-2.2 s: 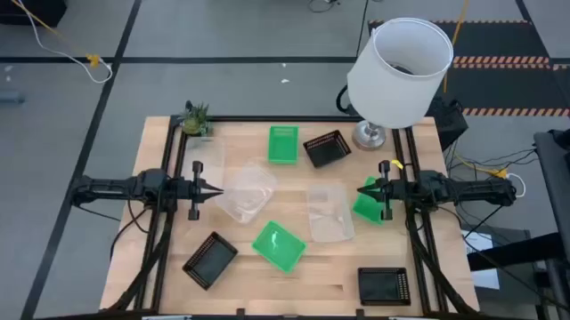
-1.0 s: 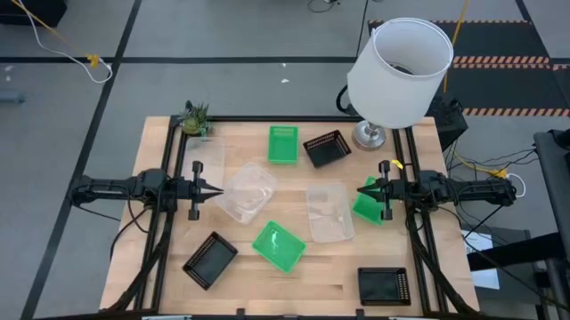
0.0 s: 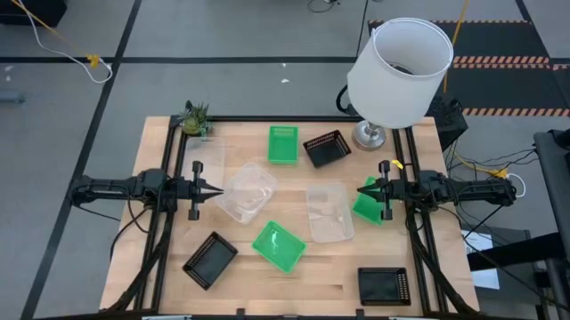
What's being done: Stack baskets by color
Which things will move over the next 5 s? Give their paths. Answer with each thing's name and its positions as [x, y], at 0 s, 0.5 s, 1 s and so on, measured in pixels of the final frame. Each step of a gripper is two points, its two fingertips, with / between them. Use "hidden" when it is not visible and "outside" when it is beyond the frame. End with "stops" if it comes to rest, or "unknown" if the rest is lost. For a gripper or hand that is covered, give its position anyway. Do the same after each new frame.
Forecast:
robot's right gripper: [357, 191]/[357, 191] [357, 191]/[357, 191] [357, 191]/[357, 191] [357, 191]/[357, 191] [358, 190]/[358, 190] [362, 184]/[362, 184] [368, 173]/[368, 173] [369, 169]/[369, 169] [364, 170]/[364, 170] [363, 170]/[363, 170] [355, 178]/[355, 178]

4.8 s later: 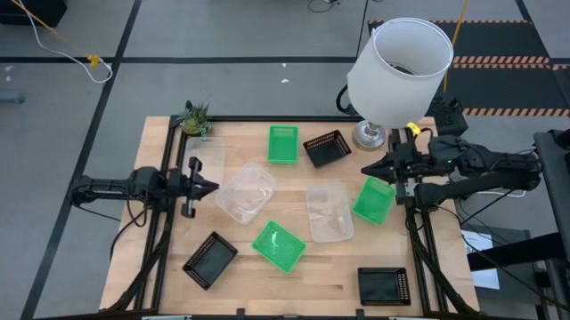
green plastic basket: [374, 200] [374, 200] [374, 200] [374, 200] [374, 200] [374, 200] [374, 200] [374, 199] [373, 195] [369, 185] [352, 176]
robot's left gripper: [219, 186]/[219, 188] [223, 179]/[222, 181] [233, 172]/[233, 174] [255, 189]/[255, 191] [270, 197]/[270, 199] [272, 196]/[272, 198] [272, 197]/[272, 199] [272, 199]/[272, 201] [272, 199]/[272, 201] [280, 202]/[280, 204] [292, 197]/[292, 199]
robot's right gripper: [359, 174]/[359, 174] [352, 181]/[352, 181] [351, 181]/[351, 181] [351, 184]/[351, 184] [357, 204]/[357, 204] [370, 214]/[370, 210] [367, 221]/[368, 211] [370, 220]/[372, 211] [372, 216]/[372, 213] [375, 204]/[375, 204] [352, 187]/[352, 187]

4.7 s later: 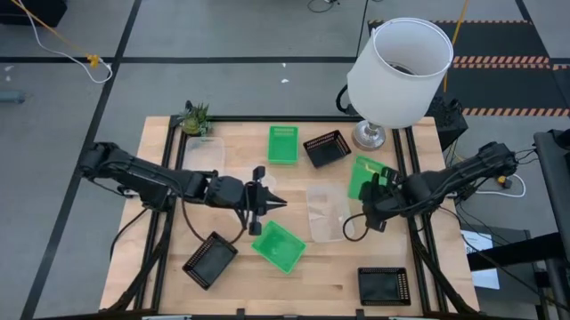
green plastic basket: [367, 180] [342, 174] [317, 168] [316, 168] [316, 167] [313, 165] [306, 161] [300, 156] [293, 145] [288, 137] [286, 134]
robot's left gripper: [287, 202]/[287, 205] [294, 198]/[294, 201] [309, 193]/[309, 206] [308, 184]/[309, 196] [305, 180]/[306, 192] [308, 182]/[308, 192] [306, 188]/[306, 189] [295, 181]/[295, 181] [286, 164]/[286, 165] [283, 156]/[283, 156] [280, 155]/[280, 156]
robot's right gripper: [368, 196]/[368, 196] [340, 185]/[340, 185] [323, 187]/[323, 187] [318, 187]/[318, 186] [316, 187]/[316, 186] [314, 187]/[314, 186] [313, 195]/[314, 190] [334, 200]/[334, 191] [349, 195]/[349, 186] stops

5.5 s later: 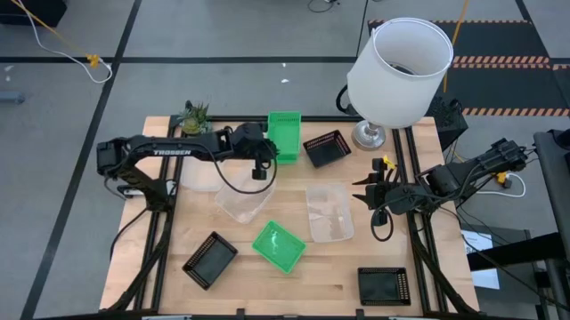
robot's left gripper: [278, 153]/[278, 153] [280, 157]/[280, 157] [279, 157]/[279, 157] [279, 153]/[279, 158] [284, 150]/[285, 158] [279, 180]/[280, 186] [274, 204]/[275, 210] [273, 206]/[275, 217] [273, 203]/[274, 214] [274, 179]/[277, 189] [276, 186]/[277, 196]
robot's right gripper: [352, 193]/[352, 184] [352, 193]/[352, 184] [352, 193]/[352, 184] [352, 193]/[352, 184] [352, 193]/[352, 184] [351, 193]/[351, 184] [340, 202]/[341, 193] [339, 247]/[337, 237] [342, 249]/[340, 239] [334, 208]/[334, 199] [320, 176]/[321, 167]

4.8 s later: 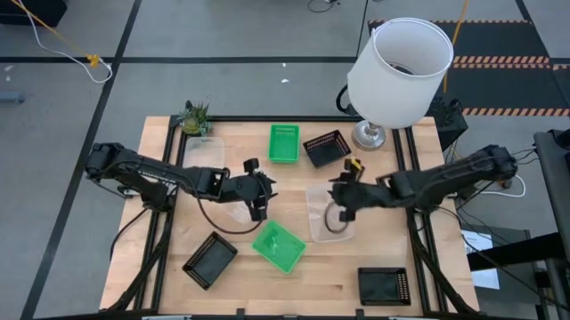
black plastic basket: [327, 148] [327, 148] [327, 148] [327, 148] [337, 153] [351, 163] [356, 186] [354, 198] [354, 217] [372, 252] [385, 276]
robot's left gripper: [276, 183]/[277, 193] [276, 188]/[276, 198] [276, 188]/[277, 199] [276, 188]/[277, 199] [276, 188]/[277, 199] [280, 188]/[280, 199] [290, 190]/[290, 202] [293, 191]/[292, 210] [291, 198]/[291, 215] [288, 198]/[289, 213] [287, 200]/[289, 213]
robot's right gripper: [327, 188]/[328, 179] [320, 166]/[320, 158] [326, 162]/[326, 154] [330, 159]/[329, 154] [333, 153]/[334, 152] [350, 169]/[350, 169] [355, 200]/[355, 199] [355, 212]/[355, 211] [354, 231]/[354, 231] [373, 270]/[373, 269] [391, 296]/[391, 295]

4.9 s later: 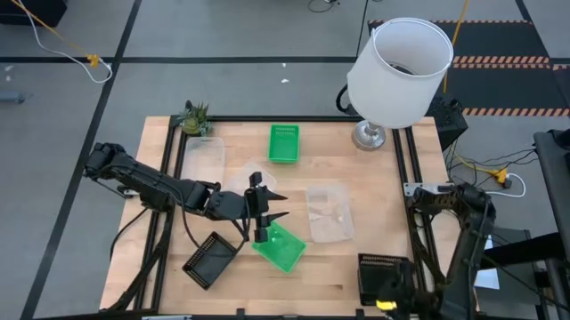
black plastic basket: [384, 274] [388, 283] [385, 283] stops
robot's left gripper: [287, 199]/[289, 213] [287, 200]/[289, 213] [287, 200]/[289, 213] [287, 200]/[289, 213] [287, 200]/[289, 213] [287, 200]/[289, 213] [287, 200]/[289, 214] [286, 207]/[286, 220] [262, 205]/[263, 217] [241, 207]/[243, 218] [237, 209]/[237, 220]
robot's right gripper: [387, 292]/[387, 291] [393, 301]/[393, 300] [389, 301]/[389, 300] [389, 300]/[389, 299] [388, 300]/[388, 298] [389, 299]/[388, 297] [389, 305]/[389, 295] [374, 291]/[373, 279] [358, 249]/[358, 238] [357, 241]/[357, 230] [351, 239]/[351, 228]

